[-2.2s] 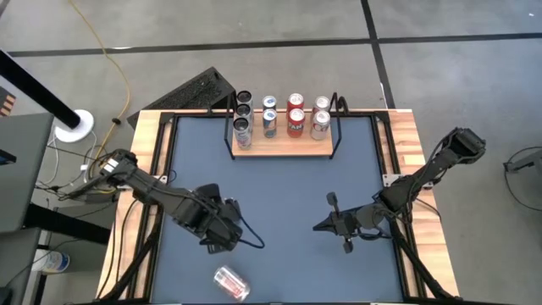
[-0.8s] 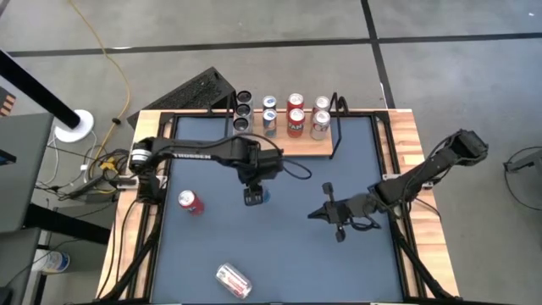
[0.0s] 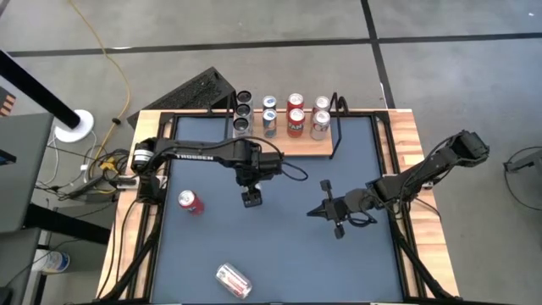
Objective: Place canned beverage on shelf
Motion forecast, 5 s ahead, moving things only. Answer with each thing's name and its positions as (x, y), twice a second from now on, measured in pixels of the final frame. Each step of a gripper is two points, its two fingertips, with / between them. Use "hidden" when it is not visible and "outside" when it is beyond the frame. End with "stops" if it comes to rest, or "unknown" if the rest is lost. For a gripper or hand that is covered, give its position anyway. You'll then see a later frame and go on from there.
robot's left gripper: (249, 180)/(253, 195) (243, 178)/(247, 194) (236, 171)/(239, 190) (217, 180)/(220, 200) (211, 180)/(210, 200) (197, 162)/(200, 181) (203, 152)/(207, 169) (203, 151)/(208, 167) (204, 150)/(210, 165) (204, 154)/(211, 169) (205, 155)/(211, 169)
robot's right gripper: (307, 214)/(307, 214) (307, 216)/(307, 216) (306, 216)/(306, 216) (293, 210)/(293, 210) (279, 208)/(279, 204) (276, 212)/(274, 202) (276, 210)/(274, 197) (273, 208)/(271, 193) (268, 201)/(266, 185) (258, 200)/(257, 185) (259, 199)/(258, 183)

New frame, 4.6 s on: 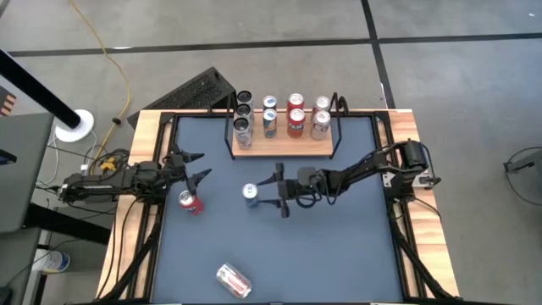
slim blue and silver can: (251, 195) (251, 195) (251, 195) (252, 194) (260, 177) (269, 147) (269, 140) (270, 138) stops
robot's right gripper: (258, 200)/(257, 185) (258, 200)/(257, 182) (247, 204)/(246, 182) (247, 201)/(247, 185) (255, 182)/(255, 172) (264, 148)/(266, 137) (263, 140)/(265, 130) (265, 135)/(269, 126) stops

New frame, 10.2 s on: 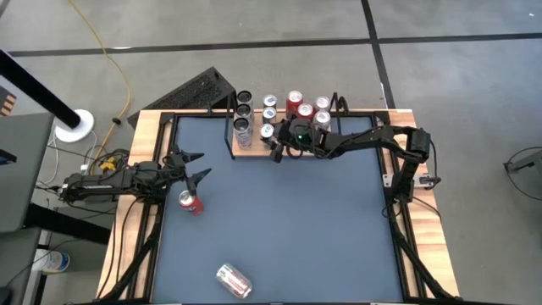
red soda can: (303, 119) (303, 119) (303, 119) (303, 119) (303, 119) (303, 119) (303, 119) (303, 119) (300, 121) (296, 124) (292, 125)
robot's right gripper: (262, 138)/(268, 126) (264, 138)/(269, 126) (263, 136)/(269, 123) (265, 134)/(271, 118) (293, 130)/(301, 115) (302, 121)/(311, 108) (299, 120)/(308, 108) (301, 120)/(310, 108) (300, 122)/(308, 111) (297, 126)/(303, 114) (297, 128)/(301, 116)

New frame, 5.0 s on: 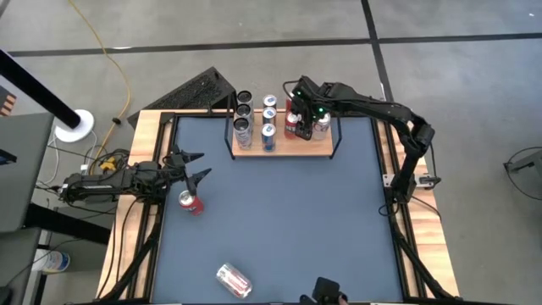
robot's right gripper: (297, 128)/(301, 116) (300, 124)/(306, 111) (301, 128)/(306, 115) (288, 127)/(293, 112) (291, 108)/(300, 97) (289, 107)/(298, 96) (287, 131)/(291, 117) (279, 209)/(269, 192) (277, 242)/(264, 229) (275, 244)/(267, 227) (234, 229)/(233, 212)

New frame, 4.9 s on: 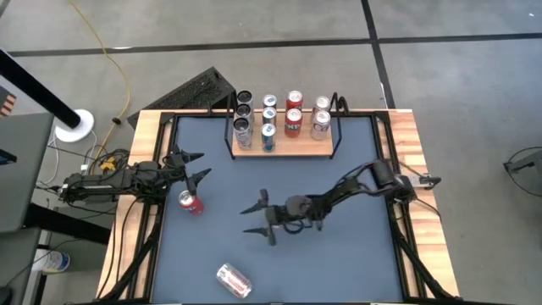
red soda can: (191, 202) (191, 202) (191, 202) (191, 202) (191, 202) (191, 203) (190, 201) (205, 200) (220, 200) (245, 195) (277, 187)
robot's right gripper: (244, 230)/(241, 213) (208, 221)/(208, 205) (202, 204)/(205, 188) (199, 207)/(202, 186) (196, 211)/(199, 189) (185, 211)/(188, 189) (185, 204)/(189, 185) (191, 204)/(193, 191) (216, 204)/(216, 190) (250, 197)/(248, 183) (285, 189)/(281, 176)

